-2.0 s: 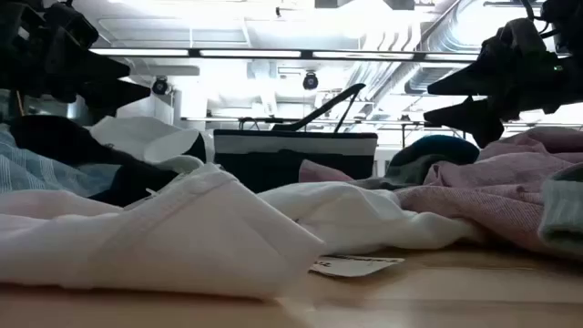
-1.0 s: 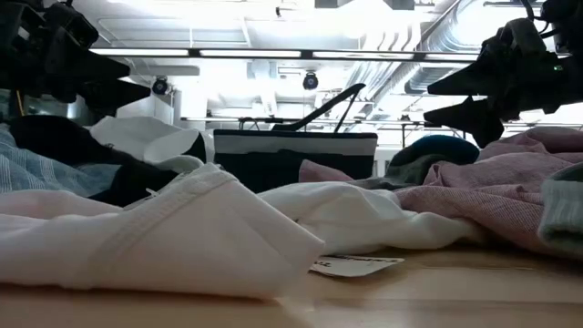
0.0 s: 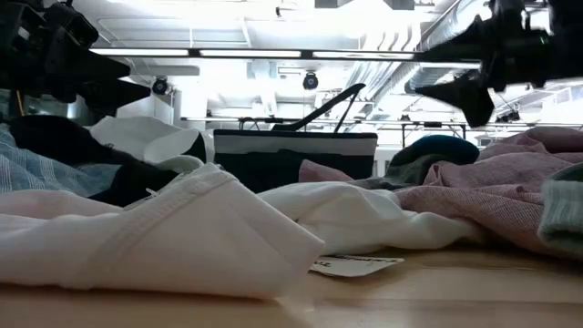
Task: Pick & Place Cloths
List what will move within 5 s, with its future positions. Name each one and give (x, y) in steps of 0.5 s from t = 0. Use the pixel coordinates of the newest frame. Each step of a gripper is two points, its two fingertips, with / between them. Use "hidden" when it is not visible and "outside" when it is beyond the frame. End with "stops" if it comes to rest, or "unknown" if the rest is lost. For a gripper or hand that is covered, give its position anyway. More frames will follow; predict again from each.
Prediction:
dark gray and blue sock: (426, 162) (426, 162) (426, 162) (426, 163) (426, 169) (420, 169) (400, 137) (392, 107) (429, 88) (456, 94) (466, 136)
robot's right gripper: (414, 59)/(412, 89) (397, 52)/(400, 78) (395, 82)/(393, 97) (418, 105)/(411, 120) (412, 154)/(409, 156) (418, 165)/(418, 165) (381, 117)/(381, 117) (376, 45)/(376, 45) (425, 24)/(425, 24) (451, 61)/(451, 61) (473, 106)/(473, 106)

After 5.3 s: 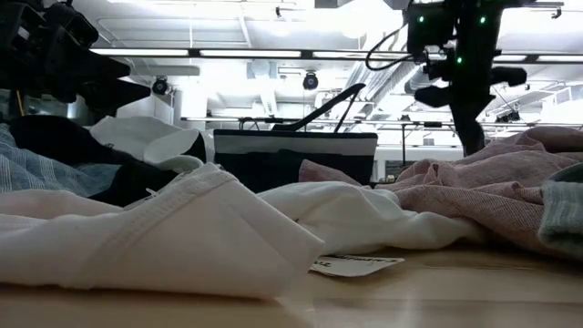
dusty pink shirt: (487, 187) (487, 187) (487, 187) (487, 187) (487, 187) (487, 187) (487, 188) (487, 189) (485, 192) (483, 191) (454, 142)
robot's right gripper: (463, 130)/(463, 130) (452, 159)/(452, 159) (444, 165)/(450, 165) (425, 149)/(447, 155) (452, 124)/(471, 138) (486, 123)/(504, 138) (507, 161)/(519, 166) (493, 186)/(505, 186) (501, 244)/(509, 229) (501, 239)/(506, 233) (448, 160)/(451, 160)

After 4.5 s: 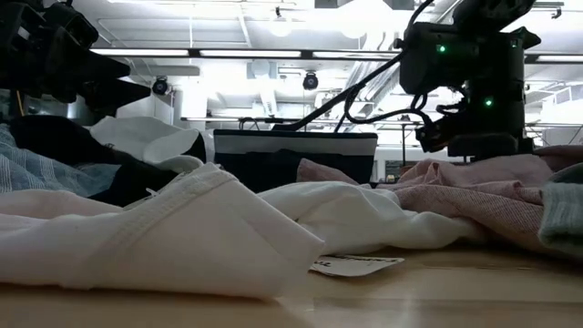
dusty pink shirt: (483, 191) (454, 142) (425, 93) (396, 62) (365, 58) (335, 54) (322, 73) (321, 106) (319, 139) (319, 152) (319, 152)
robot's right gripper: (501, 239)/(506, 233) (448, 160)/(451, 160) (389, 30)/(391, 33) outside outside outside (314, 15)/(316, 16) (300, 92)/(302, 92) (299, 138)/(301, 139) (299, 160)/(303, 161) (296, 143)/(307, 144)

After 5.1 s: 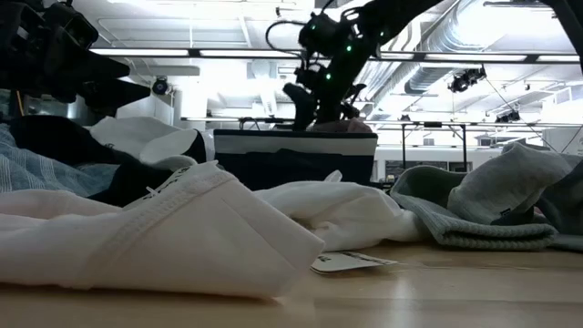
robot's right gripper: (295, 134)/(309, 137) (326, 104)/(342, 110) (365, 116)/(365, 116) (319, 144)/(319, 144) (304, 172)/(304, 172) (316, 123)/(323, 127) (396, 120)/(410, 124) (472, 167)/(490, 160) (493, 205)/(515, 195) (486, 208)/(513, 205) (483, 219)/(508, 218)

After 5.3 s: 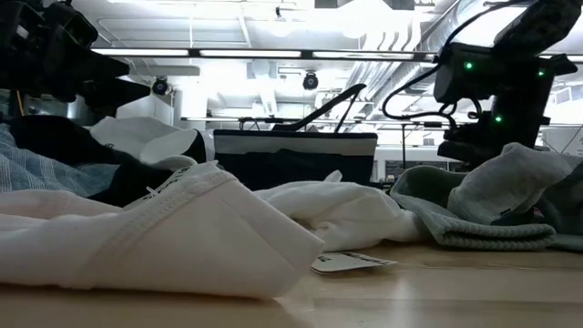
coral red sock: hidden (445, 175) (402, 124) (359, 68) (296, 56) (262, 46) (253, 49) (249, 51) (245, 52) (238, 54) (208, 67)
robot's left gripper: (148, 92)/(128, 73) (154, 77)/(138, 58) (165, 52)/(156, 38) (191, 30)/(186, 20) (210, 25)/(216, 17) (228, 43)/(240, 24) (249, 42)/(265, 23) (249, 42)/(260, 31) (254, 39)/(254, 39) (244, 33)/(244, 33) (208, 27)/(208, 27)
robot's right gripper: (484, 219)/(492, 219) (420, 175)/(420, 175) (368, 65)/(368, 65) outside outside outside outside outside outside outside outside

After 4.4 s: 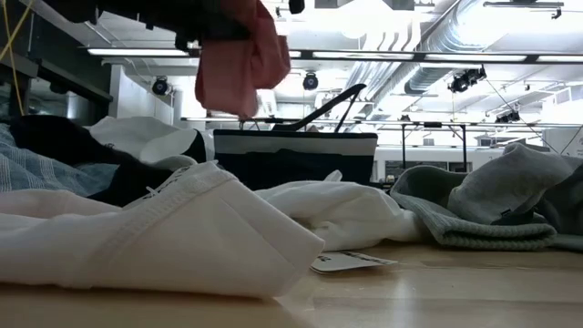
coral red sock: (241, 52) (212, 65) (183, 78) (165, 98) hidden hidden hidden hidden hidden hidden hidden
robot's left gripper: (248, 34)/(248, 34) (214, 28)/(214, 28) (182, 47)/(182, 47) (161, 86)/(161, 86) (155, 112)/(155, 112) (148, 151)/(148, 151) (147, 144)/(157, 147) (153, 125)/(167, 125) (181, 107)/(190, 102) (190, 109)/(197, 104) (191, 117)/(198, 112)
robot's right gripper: outside outside outside outside outside outside/(275, 2) outside/(276, 5) outside/(286, 26) (321, 51)/(335, 66) (382, 92)/(396, 104) (484, 120)/(468, 134)

